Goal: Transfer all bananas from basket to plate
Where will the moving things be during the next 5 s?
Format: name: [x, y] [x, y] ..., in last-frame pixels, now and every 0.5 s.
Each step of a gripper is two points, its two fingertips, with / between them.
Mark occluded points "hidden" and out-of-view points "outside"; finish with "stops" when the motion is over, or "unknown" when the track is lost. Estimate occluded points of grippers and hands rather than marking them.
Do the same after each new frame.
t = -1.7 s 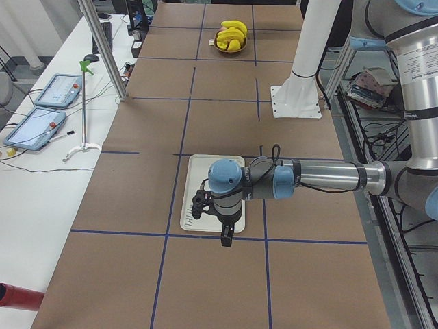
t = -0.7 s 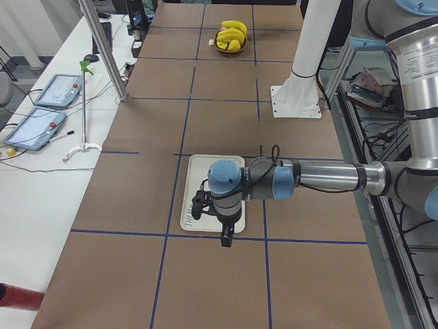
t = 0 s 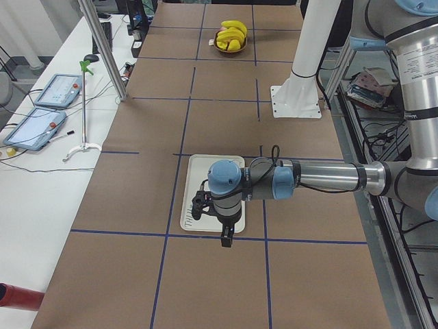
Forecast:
yellow banana: [236, 26] [236, 26] [236, 26] [236, 26] [236, 26] [236, 26] [236, 25] [237, 24] [236, 22] [230, 23] [224, 23]
robot's left gripper: [229, 242]/[233, 218] [229, 242]/[233, 218] [229, 242]/[233, 218] [229, 242]/[233, 218] [230, 243]/[234, 219] [230, 244]/[234, 219] [230, 243]/[234, 219] [228, 242]/[233, 217] [223, 238]/[228, 214] [199, 220]/[208, 198] [191, 207]/[203, 186]
robot's right gripper: [235, 0]/outside [237, 7]/[238, 3] [237, 13]/[239, 8] [237, 22]/[240, 16] [240, 29]/[243, 23] [241, 30]/[244, 24] [242, 31]/[244, 27] [242, 30]/[243, 27] [245, 25]/[246, 22] [243, 20]/[244, 18] [234, 26]/[234, 25]

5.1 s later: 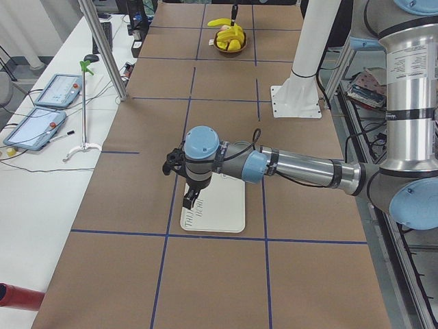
yellow banana: [223, 23] [221, 34] [220, 44] [221, 51] [223, 58] [224, 63] [225, 68] [225, 70] [226, 70] [224, 72] [221, 75]
robot's left gripper: [191, 205]/[203, 184] [190, 168]/[199, 149] [197, 127]/[199, 108] [207, 98]/[207, 81] [211, 84]/[210, 67] [214, 77]/[213, 60] [216, 76]/[213, 61] [217, 75]/[215, 63] [217, 73]/[216, 67] stops
robot's right gripper: [233, 28]/[233, 26] [227, 39]/[227, 38] [227, 49]/[228, 49] [228, 61]/[229, 60] [233, 70]/[233, 69] [234, 73]/[234, 71] [235, 73]/[235, 72] [235, 73]/[235, 72] [235, 73]/[235, 72] [235, 72]/[235, 71] [235, 71]/[235, 69]

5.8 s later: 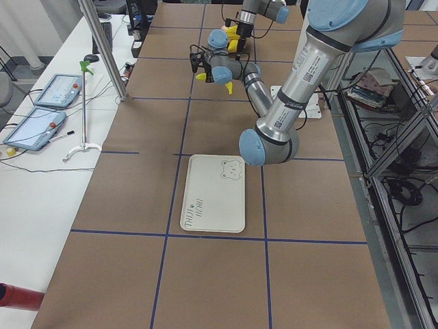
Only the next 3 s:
yellow banana: [216, 80] [214, 98] [213, 119] [214, 146] [215, 173] [215, 197] [212, 208]
robot's left gripper: [208, 83]/[207, 77] [201, 104]/[200, 99] [201, 122]/[200, 117] [200, 151]/[198, 146] [204, 179]/[201, 173] [203, 207]/[199, 200] [199, 218]/[196, 211]
robot's right gripper: [237, 63]/[237, 60] [233, 58]/[233, 54] [229, 51]/[228, 45] [225, 35]/[223, 29] [226, 23]/[222, 17] stops

